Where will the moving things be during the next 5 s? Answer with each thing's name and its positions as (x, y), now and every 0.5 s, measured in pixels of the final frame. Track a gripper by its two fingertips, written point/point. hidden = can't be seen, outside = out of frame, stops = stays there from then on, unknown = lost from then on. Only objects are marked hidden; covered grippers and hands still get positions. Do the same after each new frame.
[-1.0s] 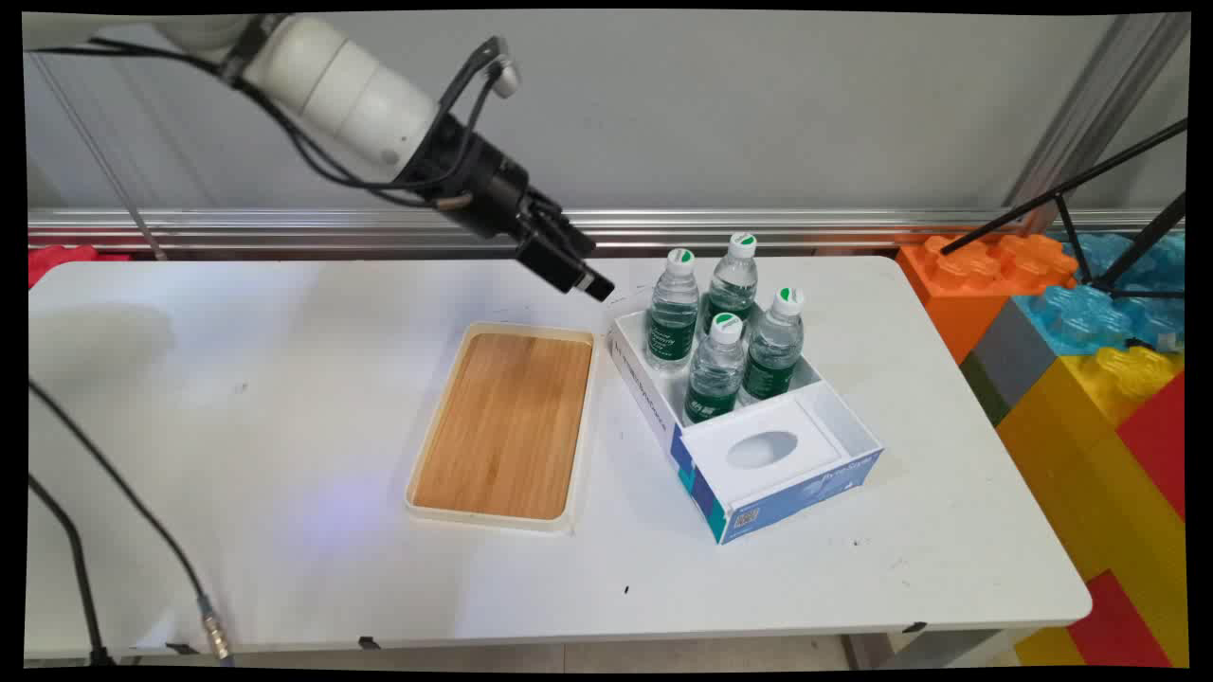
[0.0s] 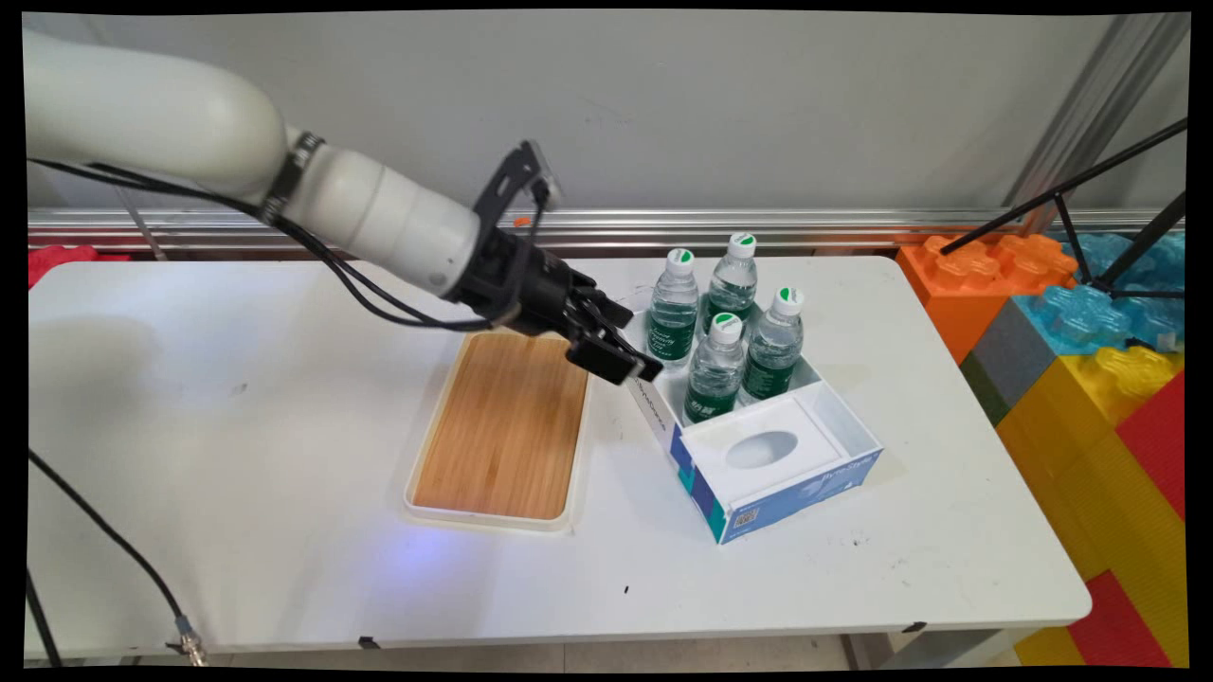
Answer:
water bottle with green label: (715, 373) (715, 373) (715, 373) (715, 373) (715, 373) (715, 367) (715, 354) (715, 341) (703, 310) (643, 287) (540, 292)
black two-finger gripper: (656, 371)/(627, 318) (687, 378)/(656, 325) (709, 382)/(677, 330) (722, 384)/(691, 333) (731, 387)/(701, 336) (737, 380)/(709, 332) (741, 361)/(714, 319) (745, 342)/(719, 307) (738, 306)/(711, 275) (679, 279)/(655, 245) (568, 288)/(550, 247)

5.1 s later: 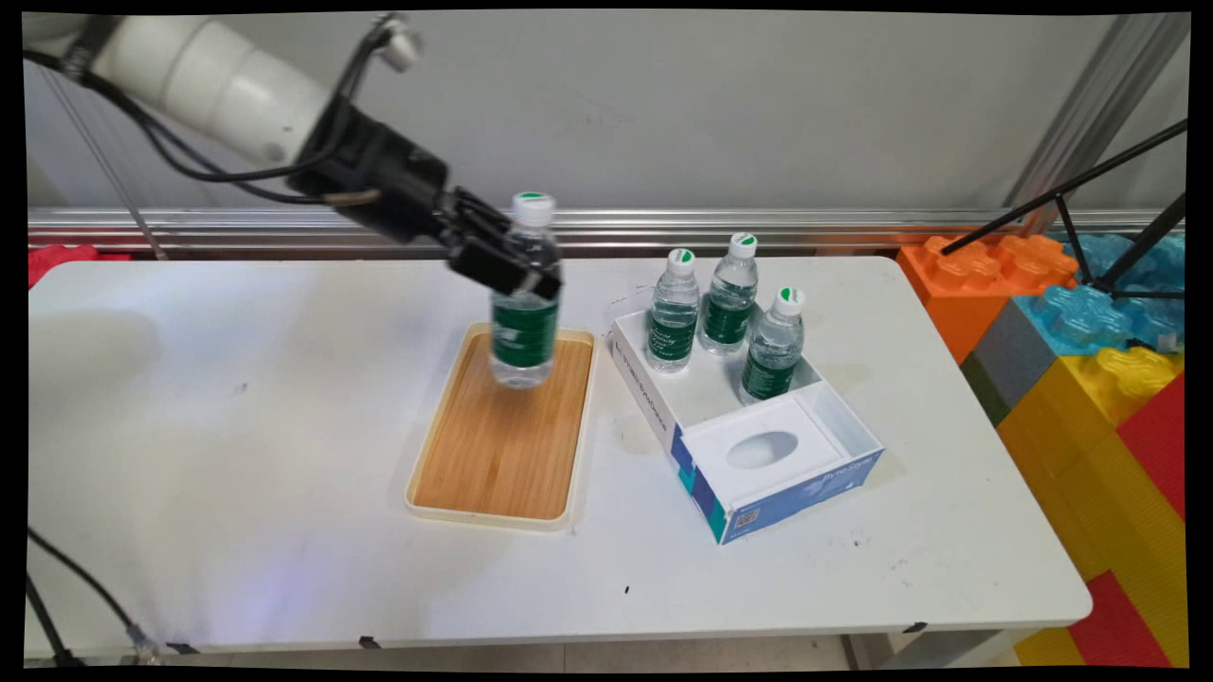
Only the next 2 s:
water bottle with green label: (527, 294) (492, 278) (507, 290) (534, 309) (550, 320)
black two-finger gripper: (553, 290)/(536, 248) (512, 277)/(500, 234) (526, 290)/(514, 249) (553, 310)/(540, 271) (569, 322)/(555, 284)

